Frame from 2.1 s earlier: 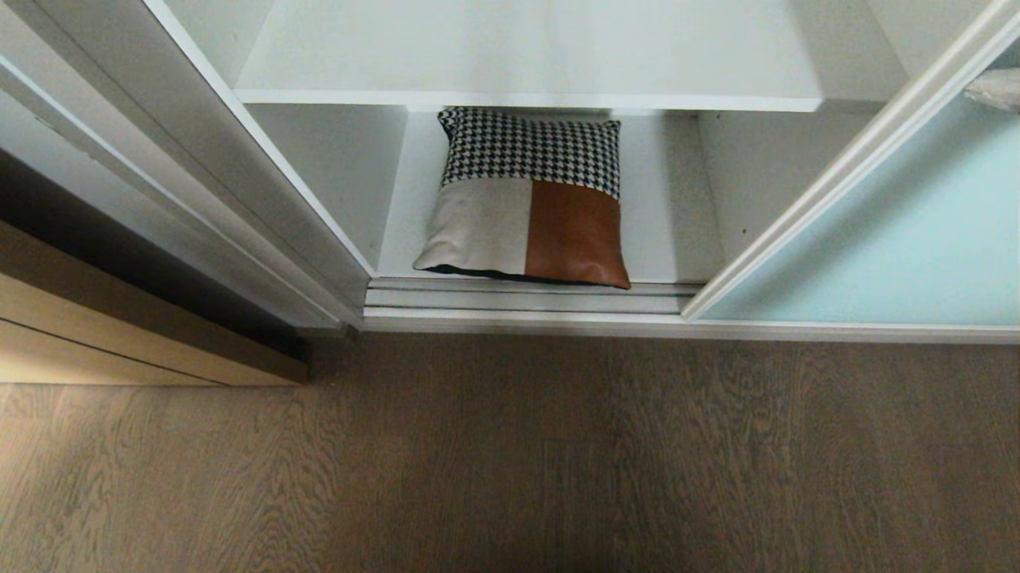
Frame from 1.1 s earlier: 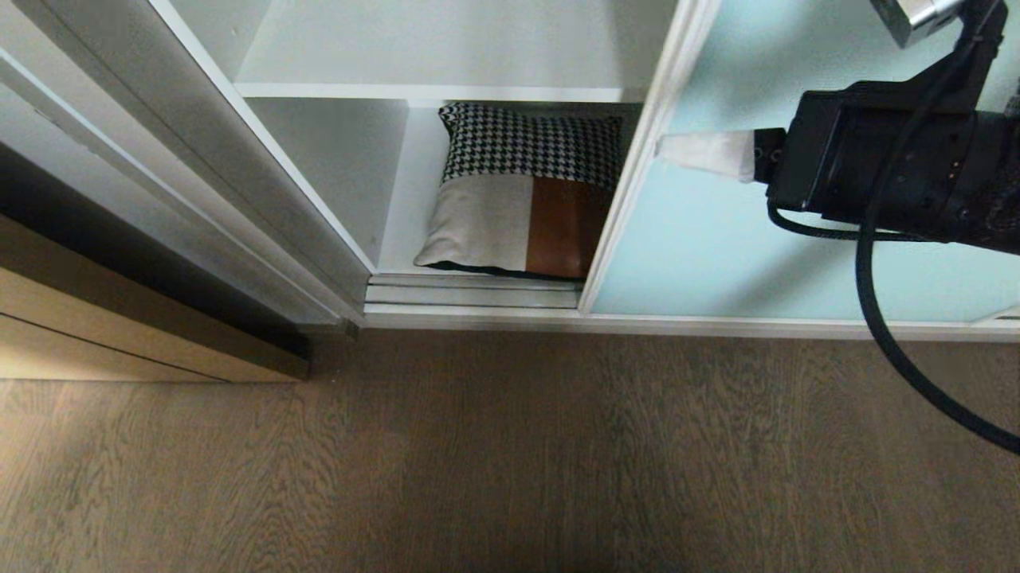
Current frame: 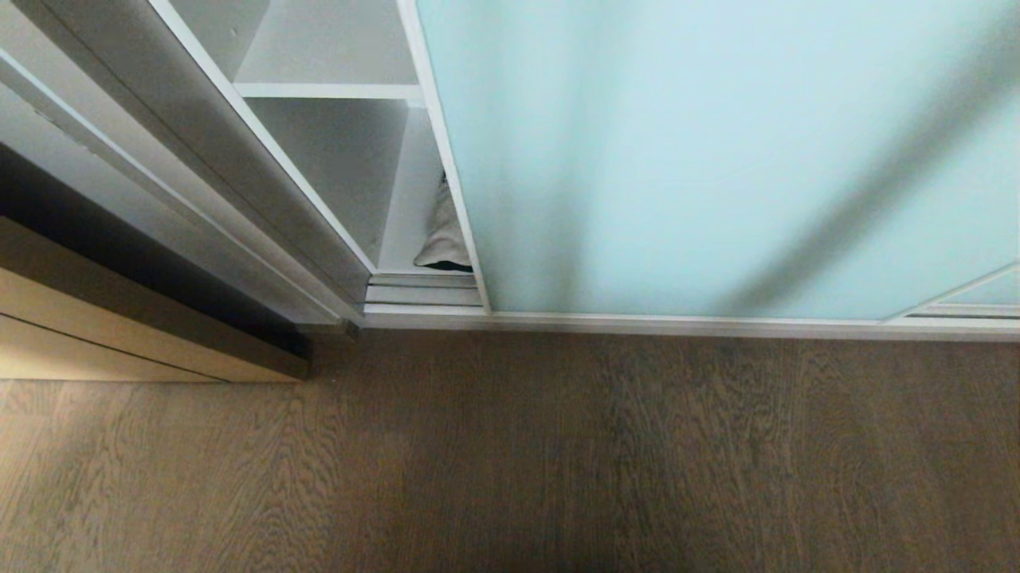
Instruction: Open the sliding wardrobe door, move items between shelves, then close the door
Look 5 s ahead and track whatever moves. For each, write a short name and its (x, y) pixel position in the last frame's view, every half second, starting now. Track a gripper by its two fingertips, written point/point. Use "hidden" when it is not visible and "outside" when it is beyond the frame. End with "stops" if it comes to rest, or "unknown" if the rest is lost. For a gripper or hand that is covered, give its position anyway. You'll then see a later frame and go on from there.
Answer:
pale blue sliding wardrobe door: (727, 154) (699, 150) (678, 147) (667, 145) (665, 145) (656, 144) (618, 141) (594, 139) (579, 138) (570, 138) (563, 137)

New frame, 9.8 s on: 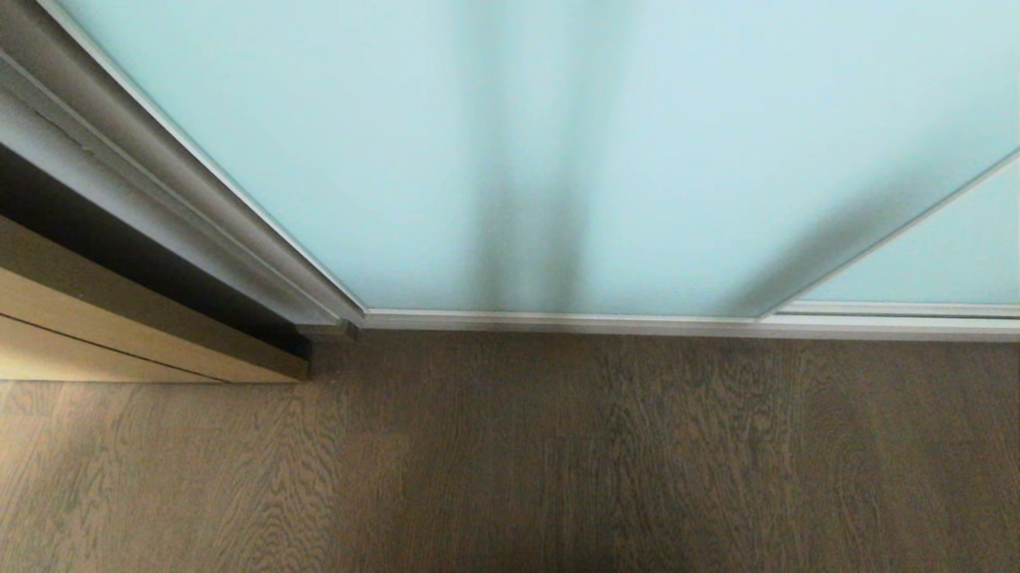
pale blue sliding wardrobe door: (563, 137) (563, 137) (563, 137) (563, 137) (564, 137) (571, 137) (608, 138) (646, 140) (664, 142) (673, 144) (684, 145)

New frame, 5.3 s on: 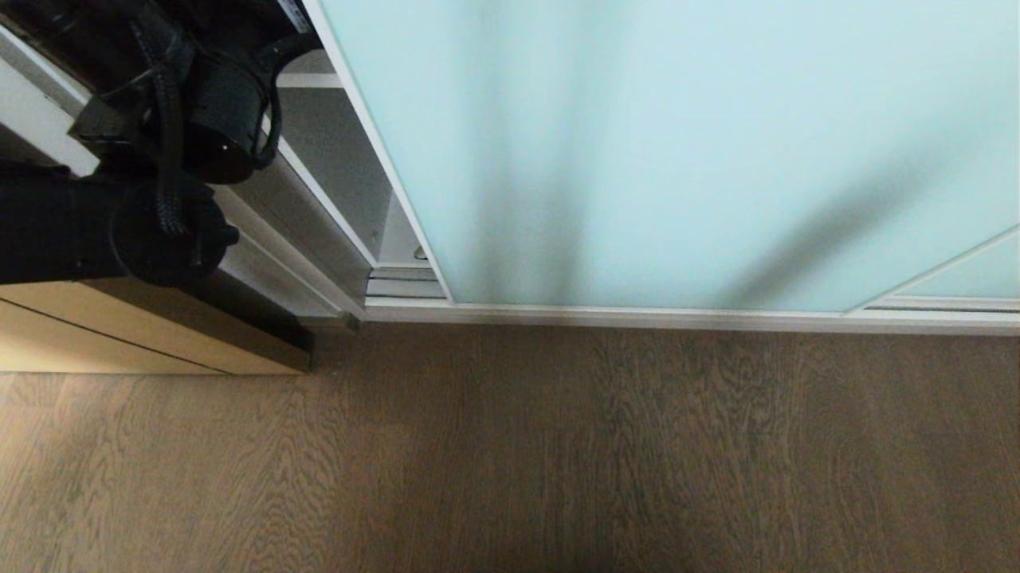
pale blue sliding wardrobe door: (692, 146) (731, 152) (768, 158) (804, 162) (838, 168) (862, 179) (880, 192) (894, 205) (904, 212) (912, 218) (917, 223)
robot's left gripper: outside outside (469, 27)/(471, 27) (561, 42)/(562, 42) (577, 38)/(579, 37) (643, 88)/(644, 88) outside (201, 34)/(203, 34) outside outside outside

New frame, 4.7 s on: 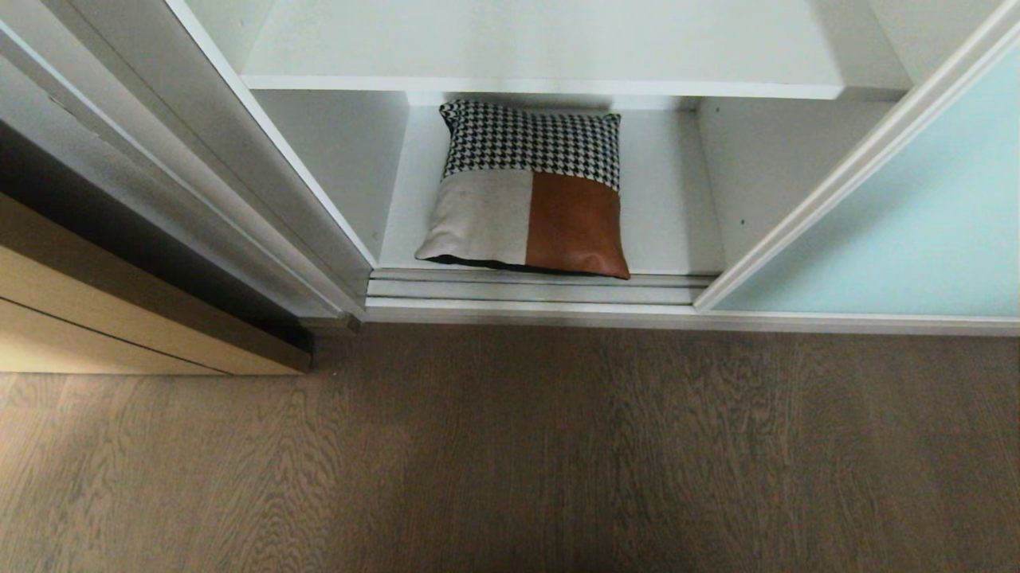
pale blue sliding wardrobe door: (915, 220) (918, 224) (918, 224) (920, 232) (924, 261) stops
houndstooth, white and brown cushion: (528, 189) (528, 189) (528, 189) (529, 197) (531, 213) stops
robot's left gripper: outside outside outside outside outside outside (26, 534)/(27, 534) (224, 433)/(225, 432) (327, 402)/(328, 401) (376, 375)/(377, 375) (378, 343)/(403, 333)

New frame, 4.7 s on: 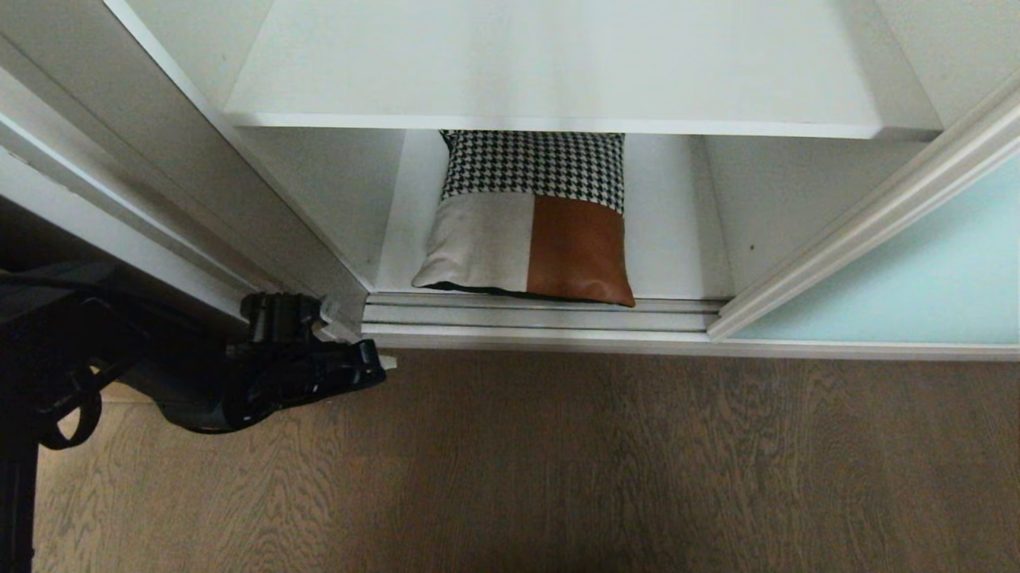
houndstooth, white and brown cushion: (531, 213) (531, 213) (531, 213) (531, 213) (531, 213) (533, 212) (534, 212) (524, 226) (512, 243) stops
robot's left gripper: (381, 366)/(389, 363) (380, 336)/(410, 324) (411, 311)/(445, 297) (418, 309)/(456, 302) (411, 294)/(453, 290) (427, 279)/(447, 277) (439, 279)/(439, 279) (439, 315)/(440, 315) (429, 329)/(429, 329) (427, 339)/(427, 339) (427, 340)/(428, 339)

